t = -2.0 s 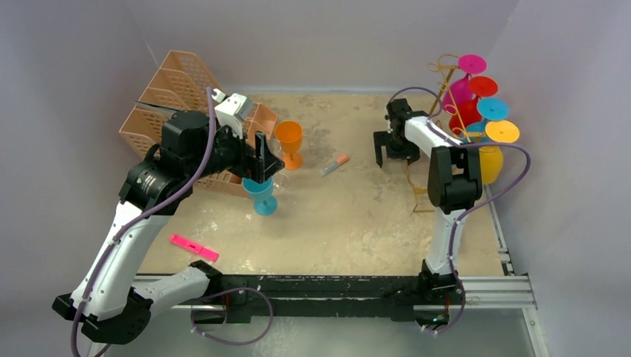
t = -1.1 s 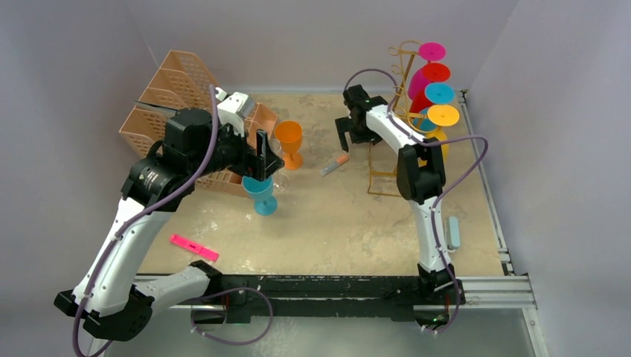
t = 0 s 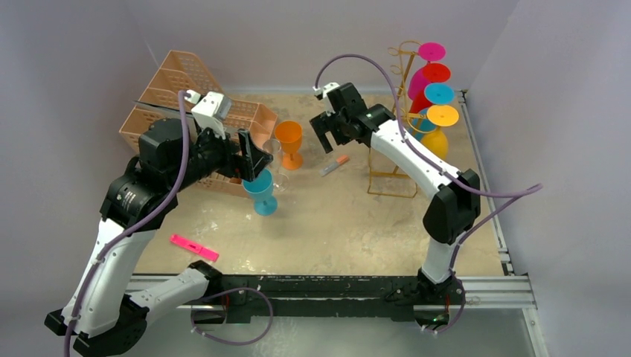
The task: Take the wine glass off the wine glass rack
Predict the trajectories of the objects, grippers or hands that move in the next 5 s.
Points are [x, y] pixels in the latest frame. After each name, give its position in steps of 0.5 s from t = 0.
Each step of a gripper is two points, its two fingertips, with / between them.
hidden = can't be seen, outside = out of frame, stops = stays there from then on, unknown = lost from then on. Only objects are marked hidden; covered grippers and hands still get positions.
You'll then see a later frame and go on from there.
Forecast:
yellow wine glass: [437, 138] [437, 138] [435, 139] [434, 139] [435, 139] [436, 139] [439, 140] [441, 140] [443, 140] [448, 140] [452, 139]
robot's left gripper: [242, 145]/[271, 155] [237, 145]/[266, 155] [242, 146]/[270, 156] [250, 147]/[277, 157] [251, 146]/[278, 157] [250, 145]/[277, 156] [255, 144]/[281, 154] stops
robot's right gripper: [327, 144]/[351, 129] [302, 147]/[325, 126] [372, 126]/[408, 112] [445, 109]/[480, 121] [445, 112]/[461, 127] [451, 113]/[457, 121] [452, 114]/[453, 116] [452, 113]/[452, 114] [454, 114]/[454, 114] [459, 114]/[459, 114] [462, 114]/[462, 114]

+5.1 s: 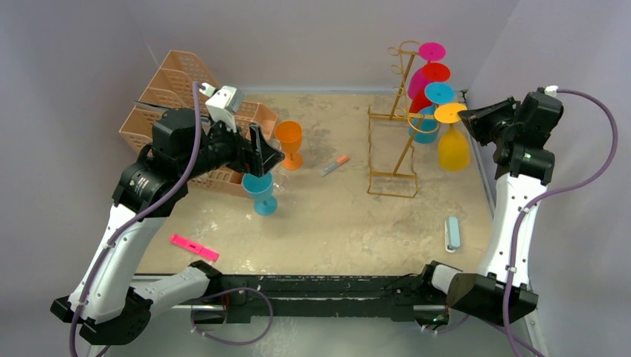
yellow wine glass: [453, 139] [458, 139] [460, 142] [462, 145] [433, 179] [398, 201] [368, 210] [339, 211] [324, 202] [320, 203] [315, 196]
robot's left gripper: [256, 144]/[282, 154] [254, 143]/[281, 153] [255, 145]/[282, 156] [258, 150]/[283, 163] [267, 170]/[288, 183] [281, 200]/[293, 210] [296, 191]/[307, 196] [302, 194]/[308, 201] [310, 207]/[311, 213] [314, 207]/[314, 208] [311, 204]/[312, 205]
robot's right gripper: [462, 113]/[462, 113] [466, 113]/[466, 113] [466, 111]/[466, 111] [466, 117]/[466, 117] [438, 159]/[438, 159] [399, 197]/[399, 197] [365, 200]/[365, 200] [333, 200]/[333, 200] [321, 196]/[321, 196] [321, 200]/[321, 200] [326, 208]/[330, 202]

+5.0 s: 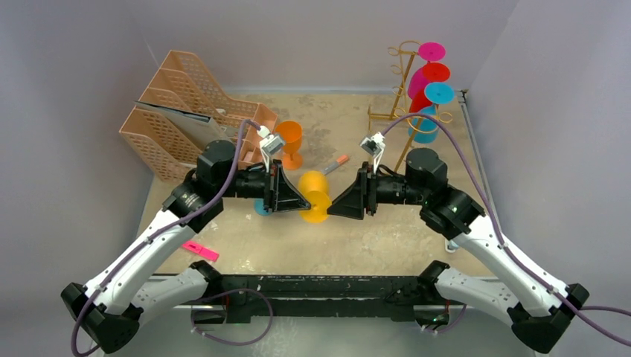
yellow wine glass: [314, 195] [316, 187] [316, 189] [319, 196] [321, 206] [318, 215] [314, 213] [312, 211] [311, 210] [310, 209] [306, 201]
robot's left gripper: [310, 203]/[311, 204] [313, 195]/[313, 196] [313, 196]/[314, 197] [305, 182]/[314, 194] [288, 182]/[307, 188] [295, 165]/[306, 169] [302, 185]/[301, 189] [306, 191]/[305, 192] stops
robot's right gripper: [327, 209]/[331, 203] [322, 207]/[324, 205] [321, 206]/[321, 206] [324, 222]/[324, 222] [334, 234]/[334, 234] [339, 248]/[339, 248] [337, 248]/[337, 248] [335, 242]/[335, 242] [336, 240]/[336, 240] [336, 240]/[336, 238] [338, 241]/[337, 231]

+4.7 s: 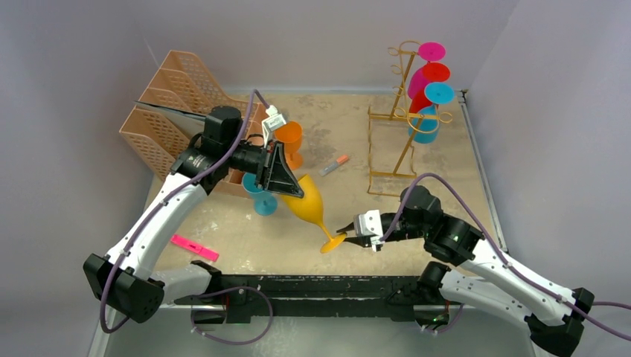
yellow wine glass: [310, 208] [303, 195] [295, 184] [297, 179] [301, 170] [303, 164] stops
robot's left gripper: [304, 191]/[304, 192] [303, 184]/[303, 185] [295, 174]/[296, 175] [307, 175]/[308, 176] [317, 170]/[318, 171] [323, 164]/[324, 165] [317, 159]/[317, 159] [316, 162]/[317, 163] [314, 161]/[315, 162] [313, 156]/[318, 161] [307, 143]/[325, 160]
robot's right gripper: [337, 240]/[336, 234] [339, 235]/[338, 224] [350, 219]/[358, 202] [366, 209]/[389, 205] [382, 212]/[408, 216] [386, 219]/[415, 222] [391, 220]/[419, 224] [391, 219]/[419, 223] [391, 218]/[420, 222] [394, 217]/[424, 221] [385, 216]/[417, 215]

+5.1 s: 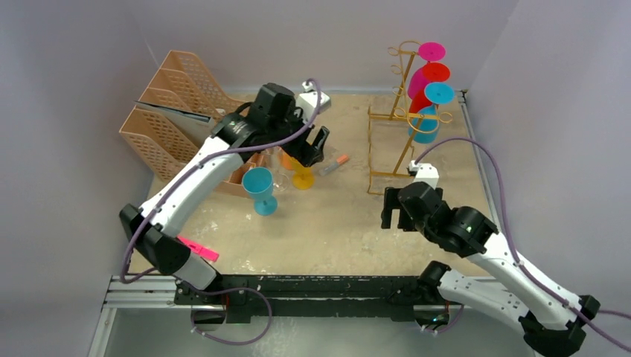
blue wine glass: [430, 113] [430, 113] [430, 113] [430, 113] [430, 113] [430, 113] [429, 113] [430, 116] [434, 120] [438, 121] [443, 120]
robot's left gripper: [303, 139]/[322, 157] [285, 138]/[309, 156] [271, 145]/[296, 164] [267, 158]/[293, 174] [258, 159]/[285, 174] [253, 157]/[281, 172] [251, 158]/[281, 172] [250, 159]/[280, 172] [256, 161]/[284, 175] [263, 165]/[289, 178] [270, 169]/[294, 183]
robot's right gripper: [384, 214]/[415, 214] [391, 191]/[412, 208] [436, 168]/[453, 194] [460, 139]/[485, 161] [453, 98]/[465, 111] [456, 88]/[464, 99] [451, 90]/[456, 100] [448, 91]/[450, 96] [449, 92]/[450, 93] [451, 92]/[451, 92] [455, 93]/[455, 93]

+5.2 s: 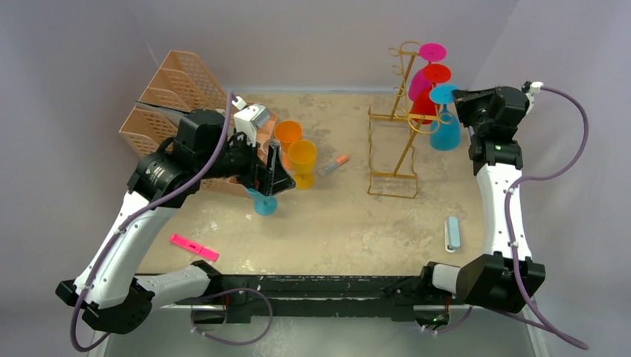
blue wine glass: [445, 119] [449, 115] [457, 117] [474, 129] [459, 154] [426, 180] [395, 194] [366, 205] [349, 197] [338, 191] [332, 187]
robot's left gripper: [270, 169]/[294, 182] [269, 167]/[293, 181] [268, 166]/[293, 179] [255, 160]/[283, 173] [257, 158]/[285, 170] [270, 166]/[295, 178] [286, 166]/[306, 178] [296, 173]/[312, 185] [311, 180]/[320, 189] [322, 186]/[324, 188] [324, 189]/[324, 190]
robot's right gripper: [456, 92]/[456, 92] [462, 87]/[462, 87] [464, 87]/[464, 87] [475, 103]/[475, 103] [471, 121]/[471, 121] [427, 158]/[427, 158] [405, 164]/[405, 164] [350, 188]/[350, 188] [337, 182]/[337, 182] [329, 177]/[329, 177] [326, 183]/[329, 180]

